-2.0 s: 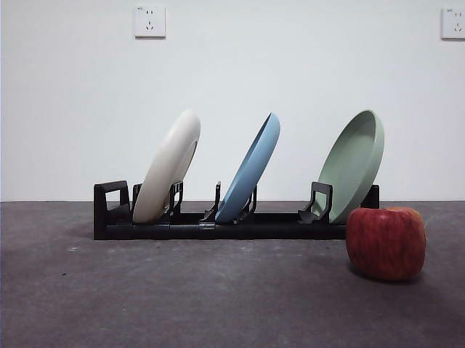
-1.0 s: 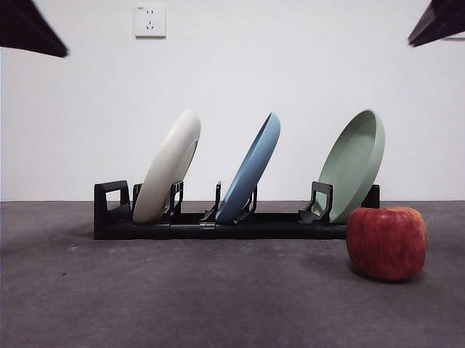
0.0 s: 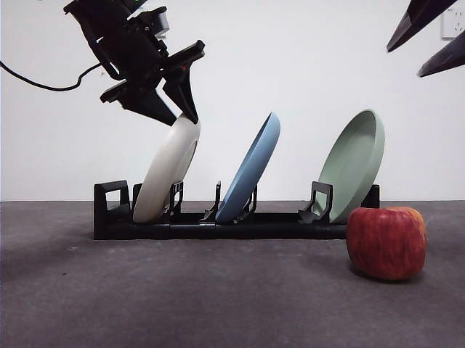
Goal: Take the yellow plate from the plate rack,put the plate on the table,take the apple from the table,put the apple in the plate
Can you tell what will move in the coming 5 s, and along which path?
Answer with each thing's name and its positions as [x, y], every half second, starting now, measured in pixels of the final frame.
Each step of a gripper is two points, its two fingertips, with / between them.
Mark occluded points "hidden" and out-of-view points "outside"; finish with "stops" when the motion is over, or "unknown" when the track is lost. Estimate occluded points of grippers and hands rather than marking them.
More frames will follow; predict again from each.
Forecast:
pale yellow plate: [167, 167] [160, 122] [102, 33] [134, 109] [189, 230] [202, 266] stops
red apple: [386, 244] [386, 244] [386, 244] [386, 244] [386, 244] [386, 244] [386, 244] [386, 244] [383, 241] [282, 124] [223, 209]
left gripper: [174, 125]/[197, 123] [177, 72]/[190, 76] outside [232, 161]/[239, 167] [249, 227]/[256, 237] [240, 182]/[275, 197] outside outside outside outside outside
right gripper: [387, 50]/[418, 75] [387, 50]/[418, 75] [387, 50]/[418, 75] [388, 50]/[419, 75] [391, 53]/[423, 76] [383, 51]/[419, 78] [355, 95]/[416, 117] [344, 215]/[419, 212] [350, 253]/[418, 240] [249, 132]/[308, 135] [191, 224]/[254, 212]

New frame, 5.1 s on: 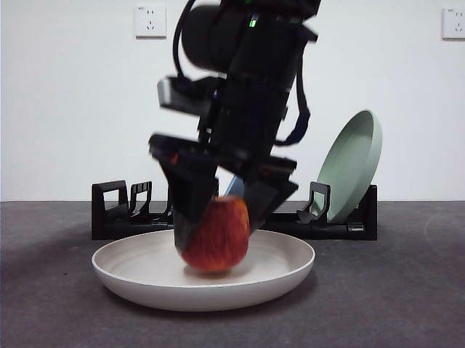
left gripper: outside outside outside outside outside [68, 36]/[74, 31] [22, 83]/[26, 79] [4, 109]/[9, 104] outside outside outside
right gripper: [182, 251]/[246, 235] [181, 257]/[246, 241] [167, 226]/[245, 221] [199, 65]/[270, 88] outside outside [422, 91]/[425, 97] [426, 134]/[430, 141] stops

